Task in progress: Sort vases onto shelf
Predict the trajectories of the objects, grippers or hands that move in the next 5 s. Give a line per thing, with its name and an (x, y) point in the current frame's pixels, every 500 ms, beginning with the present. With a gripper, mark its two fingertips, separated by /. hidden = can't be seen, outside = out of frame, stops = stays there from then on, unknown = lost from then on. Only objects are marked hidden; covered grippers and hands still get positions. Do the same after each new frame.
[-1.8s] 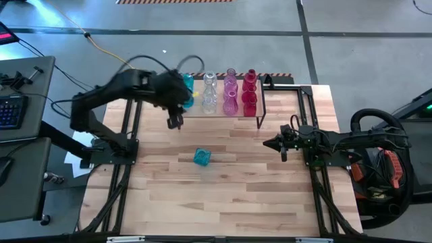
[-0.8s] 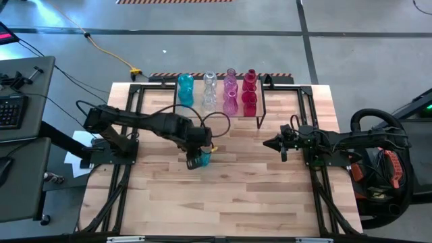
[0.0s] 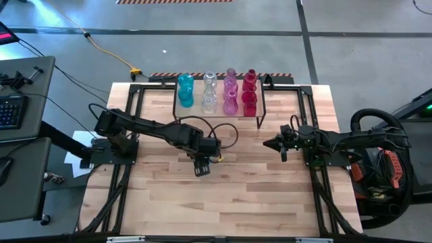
teal square glass vase: (202, 157) (202, 157) (202, 157) (201, 154) (197, 145) (192, 131) (192, 123) (190, 115) (182, 111) (181, 109) (184, 109)
robot's left gripper: (203, 153)/(205, 162) (203, 153)/(205, 162) (203, 153)/(204, 157) (201, 150)/(201, 152) (198, 144)/(199, 145) (188, 125)/(189, 126) (190, 120)/(191, 121) (185, 111)/(186, 112) (179, 105)/(180, 106) (169, 106)/(169, 107) (179, 106)/(179, 107)

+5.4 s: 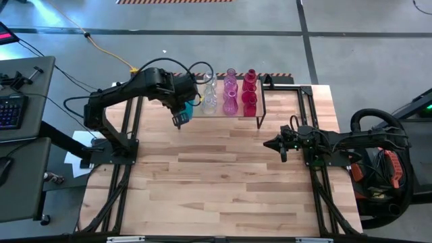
robot's left gripper: (181, 105)/(182, 106) (180, 102)/(180, 103) (181, 101)/(182, 103) (182, 102)/(183, 104) (182, 100)/(184, 105) (184, 99)/(186, 103) (185, 96)/(187, 101) (185, 96)/(187, 101) (183, 92)/(186, 96) (164, 86)/(167, 91) (149, 102)/(152, 106)

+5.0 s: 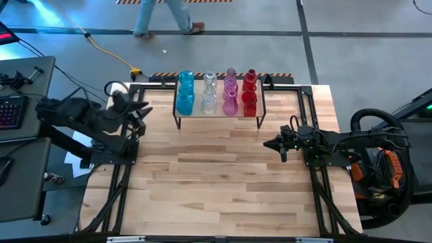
robot's left gripper: (149, 102)/(152, 106) (164, 122)/(165, 126) (173, 137)/(173, 141) (173, 139)/(174, 144) (171, 137)/(172, 142) (167, 133)/(167, 137) stops
robot's right gripper: (263, 144)/(263, 144) (263, 144)/(263, 144) (263, 144)/(263, 144) (263, 144)/(263, 144) (263, 144)/(263, 144) (266, 143)/(266, 143) (270, 139)/(270, 139) stops

